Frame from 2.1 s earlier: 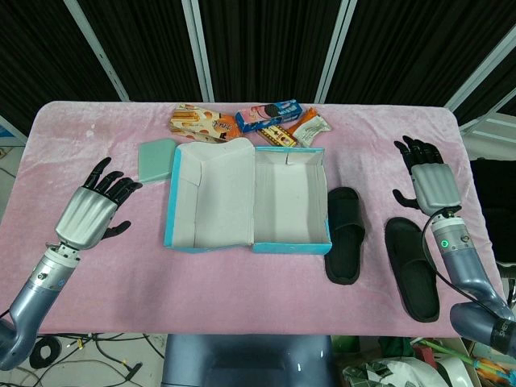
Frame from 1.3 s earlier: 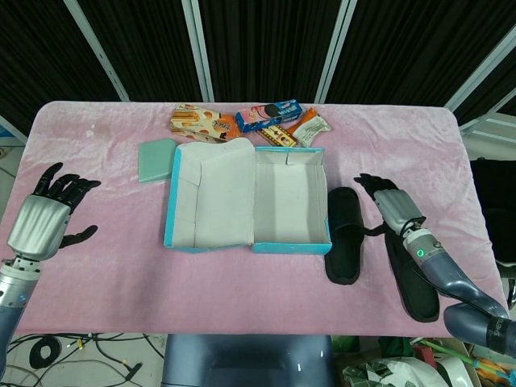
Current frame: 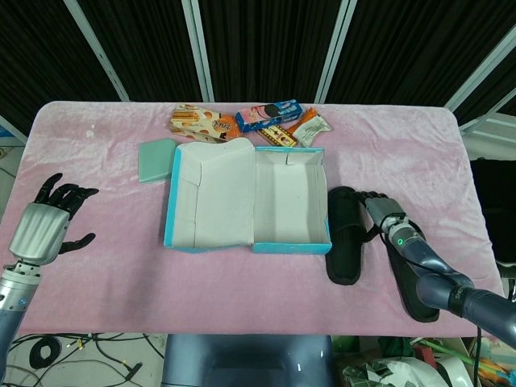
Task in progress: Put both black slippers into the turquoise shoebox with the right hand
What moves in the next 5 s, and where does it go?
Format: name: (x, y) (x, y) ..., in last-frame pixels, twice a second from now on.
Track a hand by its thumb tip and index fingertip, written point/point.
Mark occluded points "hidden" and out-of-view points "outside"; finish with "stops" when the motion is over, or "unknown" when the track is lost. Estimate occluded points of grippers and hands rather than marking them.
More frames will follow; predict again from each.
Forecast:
black slipper: (345, 235) (350, 245) (363, 230) (352, 206) (307, 183) (292, 184) (279, 191) (268, 193) (270, 193) (273, 201) (273, 215)
turquoise shoebox: (248, 199) (246, 201) (246, 201) (246, 201) (246, 201) (246, 201) (246, 202) (246, 203) (246, 203) (248, 207) (253, 218)
left robot hand: (94, 235)/(98, 190) (91, 234)/(93, 189) (93, 238)/(96, 193) (90, 243)/(91, 199) (81, 244)/(81, 199) (79, 242)/(78, 198) (77, 243)/(74, 198) (75, 245)/(71, 200) stops
right robot hand: (362, 239)/(353, 194) (366, 235)/(355, 202) (381, 225)/(373, 186) (372, 208)/(367, 165) (326, 188)/(323, 147) (310, 189)/(308, 150) (296, 194)/(294, 155) (285, 196)/(283, 156) (287, 196)/(284, 157) (290, 203)/(286, 165) (290, 216)/(283, 178)

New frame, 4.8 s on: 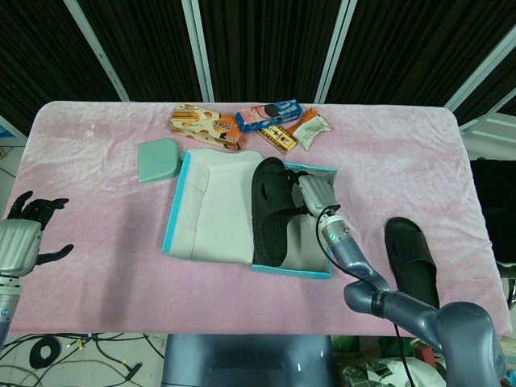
black slipper: (272, 210) (275, 223) (282, 234) (286, 233) stops
black slipper: (412, 268) (412, 268) (412, 268) (412, 268) (412, 268) (412, 268) (412, 268) (412, 268) (411, 270) (410, 272) (412, 248)
turquoise shoebox: (251, 214) (256, 223) (263, 237) stops
left robot hand: (73, 246)/(69, 200) (73, 246)/(69, 199) (72, 245)/(67, 199) (72, 245)/(67, 199) (75, 244)/(70, 199) (80, 245)/(77, 199) (84, 248)/(84, 202) (87, 253)/(88, 207) (86, 255)/(85, 209) (84, 255)/(83, 209) (82, 253)/(81, 207)
right robot hand: (289, 212)/(283, 173) (292, 221)/(283, 185) (297, 228)/(283, 195) (299, 227)/(285, 190) (312, 231)/(296, 182) (353, 248)/(339, 195) (387, 260)/(375, 210) (404, 261)/(390, 218) (408, 260)/(393, 220) (411, 259)/(398, 223) (410, 242)/(410, 200)

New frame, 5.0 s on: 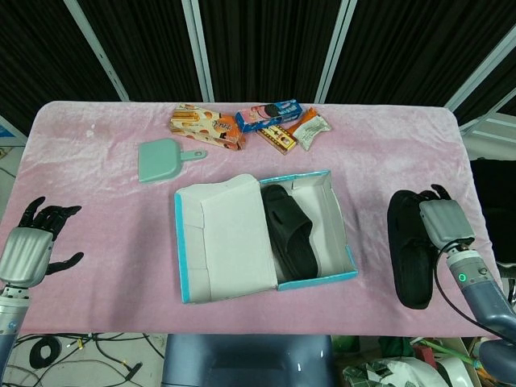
black slipper: (289, 231) (289, 231) (289, 231) (289, 231) (289, 231) (293, 235) (297, 238) (305, 237) stops
black slipper: (412, 248) (371, 235) (331, 220) (312, 206) (310, 215) (312, 235) (318, 237) (324, 235) (329, 232) stops
left robot hand: (82, 253)/(81, 207) (84, 253)/(83, 207) (78, 250)/(76, 203) (73, 250)/(70, 202) (69, 252)/(65, 202) (69, 253)/(64, 204) (71, 252)/(67, 202) stops
right robot hand: (410, 242)/(410, 200) (376, 222)/(368, 189) (337, 210)/(329, 177) (318, 200)/(310, 167) (315, 214)/(306, 177) (314, 234)/(305, 194) (326, 235)/(311, 186) (334, 232)/(318, 177) (349, 233)/(330, 184) (344, 230)/(324, 193) (338, 246)/(317, 204)

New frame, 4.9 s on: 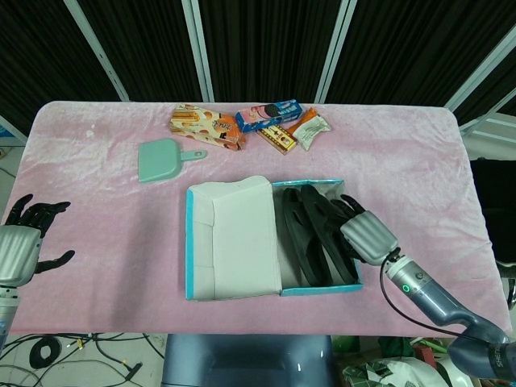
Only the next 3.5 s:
left robot hand: (74, 252)/(70, 203) (76, 252)/(73, 204) (78, 252)/(75, 204) (77, 253)/(74, 205) (76, 254)/(72, 206) (76, 255)/(72, 207) (77, 255)/(74, 207) (71, 260)/(64, 213)
right robot hand: (339, 246)/(317, 202) (336, 249)/(317, 208) (338, 251)/(321, 211) (343, 251)/(325, 208) (340, 248)/(324, 206) (334, 244)/(320, 206) (340, 241)/(325, 202) (376, 235)/(372, 189)

